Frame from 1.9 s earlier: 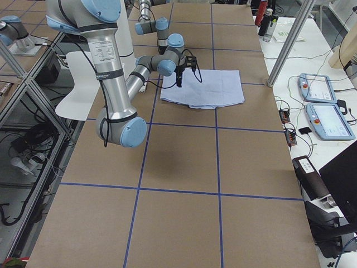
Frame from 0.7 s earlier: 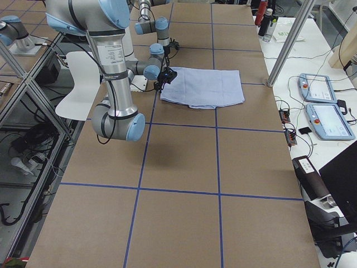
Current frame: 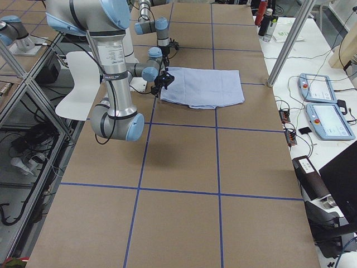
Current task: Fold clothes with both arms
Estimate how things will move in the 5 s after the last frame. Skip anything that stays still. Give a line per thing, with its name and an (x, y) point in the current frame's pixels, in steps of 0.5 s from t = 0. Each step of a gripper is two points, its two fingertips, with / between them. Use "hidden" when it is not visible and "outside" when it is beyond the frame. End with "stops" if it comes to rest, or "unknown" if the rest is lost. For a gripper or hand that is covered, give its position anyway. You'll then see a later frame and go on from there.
light blue shirt: (202, 88) (202, 88) (202, 88) (202, 88) (202, 88) (202, 88) (199, 87) (197, 86) (191, 85) (179, 83) (167, 80)
robot's left gripper: (167, 71)/(167, 71) (167, 71)/(167, 71) (167, 71)/(167, 71) (167, 71)/(167, 71) (167, 71)/(167, 71) (167, 71)/(167, 71) (167, 70)/(167, 70) (166, 65)/(166, 65) (161, 58)/(161, 58) (148, 48)/(148, 48) (142, 37)/(142, 37)
robot's right gripper: (166, 90)/(157, 97) (165, 90)/(157, 97) (165, 91)/(158, 97) (165, 92)/(158, 99) (165, 93)/(159, 98) (163, 94)/(163, 94) (165, 91)/(164, 91) (162, 86)/(162, 87) (154, 80)/(154, 80) (144, 67)/(143, 68) (138, 58)/(138, 58)

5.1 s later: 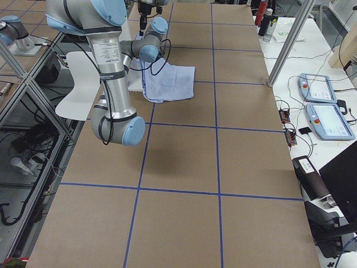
light blue shirt: (165, 80) (168, 79) (170, 79) (171, 79) (172, 80) stops
robot's left gripper: (142, 35)/(142, 36) (151, 40)/(151, 40) (163, 47)/(163, 47) (175, 53)/(176, 53) (183, 60)/(183, 60) (184, 60)/(184, 60) (184, 61)/(184, 61) (185, 59)/(187, 61) (189, 53)/(194, 56) (189, 53)/(193, 57) (181, 60)/(183, 63)
robot's right gripper: (139, 58)/(139, 58) (154, 57)/(154, 57) (164, 64)/(164, 64) (168, 71)/(168, 72) (176, 74)/(176, 74) (184, 79)/(183, 79) (185, 81)/(185, 81) (190, 75)/(184, 82) (194, 72)/(186, 81) (198, 75)/(192, 85) (200, 77)/(194, 87)

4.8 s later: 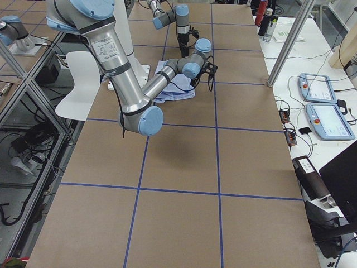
robot's left gripper: (183, 57)/(187, 61) (177, 66)/(177, 66) (180, 70)/(180, 70) (188, 71)/(188, 71) (195, 70)/(195, 70) (204, 61)/(204, 61) (213, 43)/(215, 46) (220, 21)/(219, 26) (217, 2)/(214, 8) outside outside
robot's right gripper: (199, 76)/(193, 86) (201, 77)/(195, 87) (202, 77)/(196, 87) (204, 79)/(197, 89) (204, 79)/(197, 89) (209, 78)/(203, 89) (217, 85)/(213, 97) (223, 103)/(224, 116) (217, 129)/(220, 146) (205, 154)/(209, 173) (193, 168)/(195, 188)

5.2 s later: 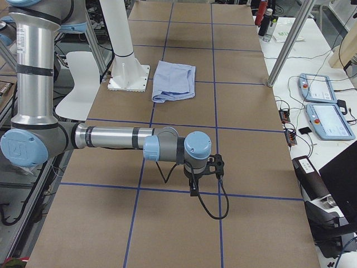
robot's right gripper: (192, 171)/(193, 191) (192, 171)/(193, 191) (191, 172)/(190, 192) (185, 176)/(184, 197) (186, 175)/(182, 195) (186, 175)/(183, 195) (186, 175)/(182, 195) (186, 175)/(182, 195) (185, 172)/(182, 192) stops

